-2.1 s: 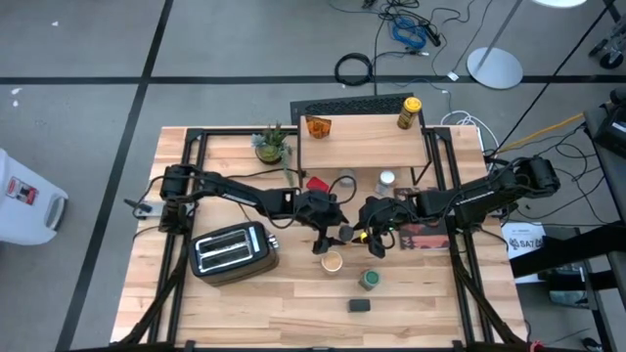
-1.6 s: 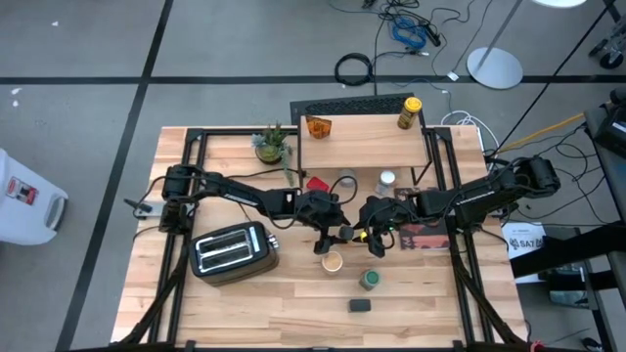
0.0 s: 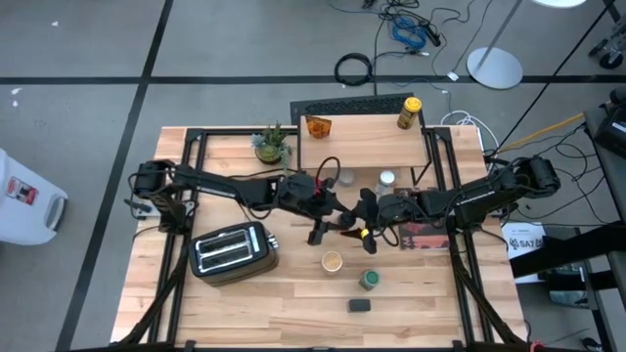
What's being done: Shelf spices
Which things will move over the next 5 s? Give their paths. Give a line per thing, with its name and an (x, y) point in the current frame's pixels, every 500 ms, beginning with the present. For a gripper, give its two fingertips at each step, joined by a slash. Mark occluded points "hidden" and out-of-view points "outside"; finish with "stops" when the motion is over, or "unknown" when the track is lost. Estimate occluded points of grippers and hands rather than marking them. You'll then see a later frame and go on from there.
black-lidded spice jar: (346, 222) (346, 220) (346, 214) (347, 214) (347, 213) (347, 212) (346, 210) (342, 204) (353, 197) (372, 194) (377, 190)
robot's left gripper: (351, 213)/(348, 228) (351, 210)/(349, 225) (351, 203)/(349, 219) (353, 203)/(351, 219) (353, 203)/(351, 218) (349, 200)/(346, 221) (332, 182)/(328, 205) (330, 173)/(326, 196) (340, 159)/(337, 183) (354, 156)/(352, 178) (363, 164)/(359, 186)
robot's right gripper: (341, 232)/(341, 218) (342, 230)/(342, 216) (345, 228)/(344, 207) (338, 227)/(337, 205) (338, 222)/(337, 211) (337, 221)/(337, 210) (337, 220)/(337, 210) (333, 213)/(333, 202) (339, 207)/(340, 196) (361, 205)/(361, 193) (364, 200)/(364, 188)

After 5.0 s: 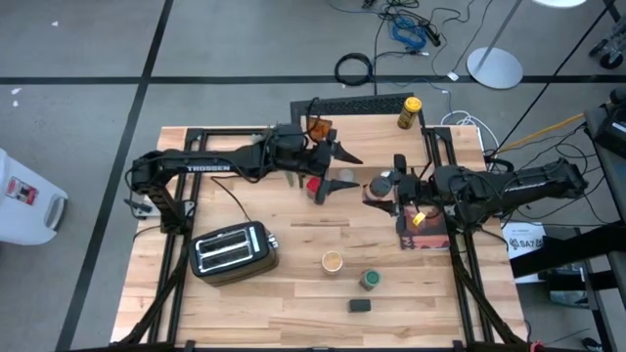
black-lidded spice jar: (377, 190) (373, 186) (361, 185) (361, 185) (361, 185) (359, 180) (358, 182) stops
robot's left gripper: (363, 164)/(359, 186) (369, 174)/(365, 196) (370, 176)/(367, 197) (369, 182)/(367, 195) (368, 183)/(366, 195) (367, 179)/(365, 191) (366, 180)/(364, 192) (365, 184)/(364, 196) stops
robot's right gripper: (364, 200)/(364, 188) (355, 198)/(356, 186) (348, 199)/(349, 188) (348, 200)/(349, 189) (355, 204)/(357, 189) (376, 192)/(379, 171) (367, 183)/(369, 160) (363, 190)/(364, 169) (363, 193)/(363, 172) (362, 190)/(362, 171) (362, 187)/(362, 173)

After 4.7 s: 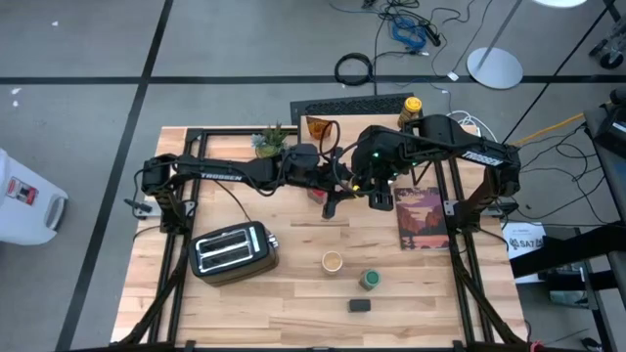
black-lidded spice jar: (356, 186) (356, 186) (355, 186) (354, 187) (352, 199) (351, 218) stops
robot's left gripper: (364, 186)/(363, 198) (364, 186)/(363, 198) (365, 184)/(362, 202) (365, 186)/(362, 205) (362, 185)/(359, 208) (356, 195)/(352, 211) (348, 211)/(340, 231) (338, 217)/(330, 237) (339, 217)/(332, 236) (342, 217)/(334, 236) (345, 216)/(338, 235)
robot's right gripper: (362, 188)/(362, 172) (362, 187)/(362, 173) (362, 186)/(362, 172) (363, 181)/(364, 167) (368, 162)/(369, 152) (375, 165)/(376, 158) (377, 190)/(378, 179) (360, 209)/(361, 199) (355, 212)/(355, 212) stops

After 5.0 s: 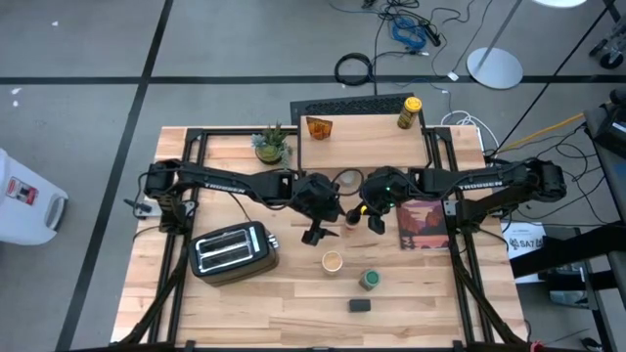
robot's left gripper: (345, 216)/(338, 235) (346, 216)/(338, 236) (346, 213)/(339, 233) (350, 214)/(343, 234) (354, 208)/(350, 228) (355, 208)/(351, 227) (359, 209)/(355, 229) (358, 206)/(355, 227) (356, 207)/(352, 230) (355, 206)/(353, 227) (354, 210)/(352, 224)

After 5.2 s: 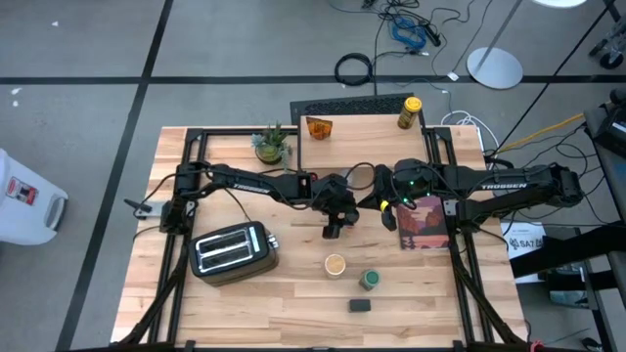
black-lidded spice jar: (349, 221) (348, 219) (348, 200) (348, 159) (348, 118) (348, 112) (348, 119) (348, 122) stops
robot's left gripper: (354, 211)/(352, 223) (351, 208)/(350, 221) (351, 190)/(350, 204) (352, 149)/(353, 165) (345, 105)/(348, 121) (346, 99)/(349, 113) (348, 109)/(351, 122) (349, 113)/(352, 126) stops
robot's right gripper: (358, 205)/(358, 205) (366, 201)/(366, 201) (376, 206)/(376, 206) (379, 212)/(379, 212) (378, 216)/(378, 216) (370, 220)/(370, 220) (365, 223)/(365, 223) (363, 229)/(363, 229) stops

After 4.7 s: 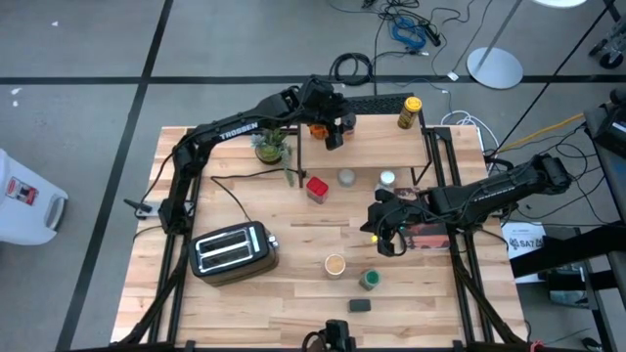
robot's left gripper: (349, 115)/(351, 128) (350, 117)/(352, 130) (350, 115)/(352, 132) (351, 113)/(354, 130) (353, 113)/(356, 131) (356, 111)/(358, 131) (341, 134)/(340, 156) (329, 169)/(328, 191) (330, 190)/(328, 210) (325, 199)/(325, 219) (320, 211)/(320, 231)
robot's right gripper: (361, 229)/(361, 229) (361, 229)/(361, 229) (361, 230)/(361, 230) (361, 230)/(361, 230) (361, 228)/(361, 228) (361, 228)/(361, 228) (362, 229)/(362, 229) (361, 233)/(361, 230) (358, 236)/(358, 228) (354, 236)/(353, 225) (335, 228)/(337, 214)

